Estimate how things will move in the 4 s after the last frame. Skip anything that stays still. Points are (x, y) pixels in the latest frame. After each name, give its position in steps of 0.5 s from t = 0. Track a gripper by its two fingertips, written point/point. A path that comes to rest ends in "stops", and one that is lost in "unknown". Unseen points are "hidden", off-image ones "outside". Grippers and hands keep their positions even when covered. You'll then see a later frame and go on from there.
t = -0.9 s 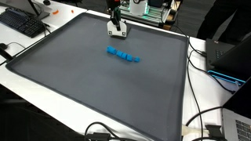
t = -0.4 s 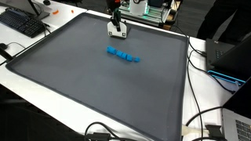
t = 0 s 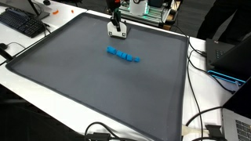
gripper: (119, 31)/(119, 31) (120, 30)/(119, 33) (117, 24)/(115, 30) (114, 21)/(113, 27) (112, 14)/(113, 20) (112, 8)/(120, 13) (114, 7)/(128, 11) (117, 11)/(134, 13) (119, 13)/(137, 14)

